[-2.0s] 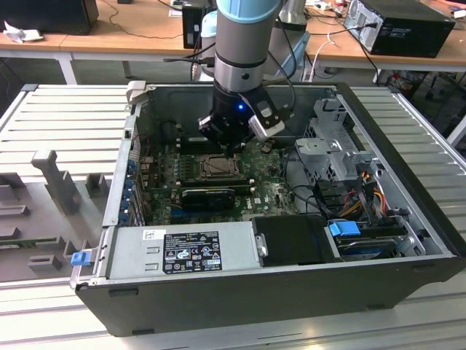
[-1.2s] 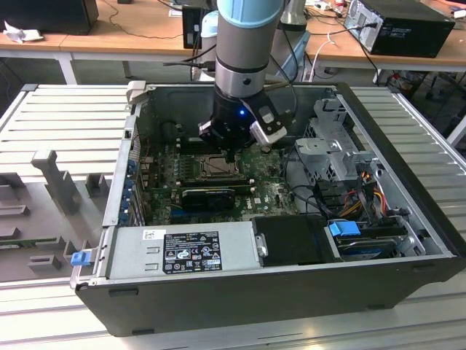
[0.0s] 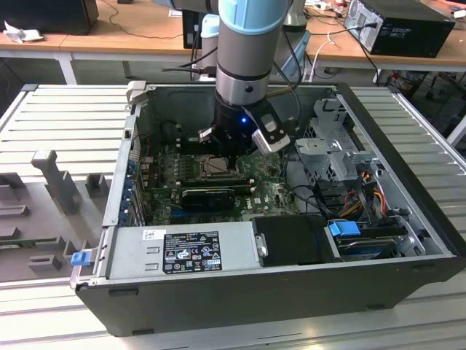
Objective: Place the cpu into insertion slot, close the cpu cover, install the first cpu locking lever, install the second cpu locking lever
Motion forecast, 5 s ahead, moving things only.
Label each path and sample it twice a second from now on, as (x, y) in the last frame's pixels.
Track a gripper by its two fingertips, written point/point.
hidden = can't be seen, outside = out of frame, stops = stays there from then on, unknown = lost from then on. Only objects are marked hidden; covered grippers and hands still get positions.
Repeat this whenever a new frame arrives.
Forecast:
gripper: (231, 169)/(231, 169) (231, 170)/(231, 170) (232, 169)/(231, 169) (233, 175)/(232, 175) (230, 169)/(230, 169) (219, 172)/(219, 172) (212, 176)/(212, 176) (209, 178)/(208, 178) (204, 179)/(203, 180) stops

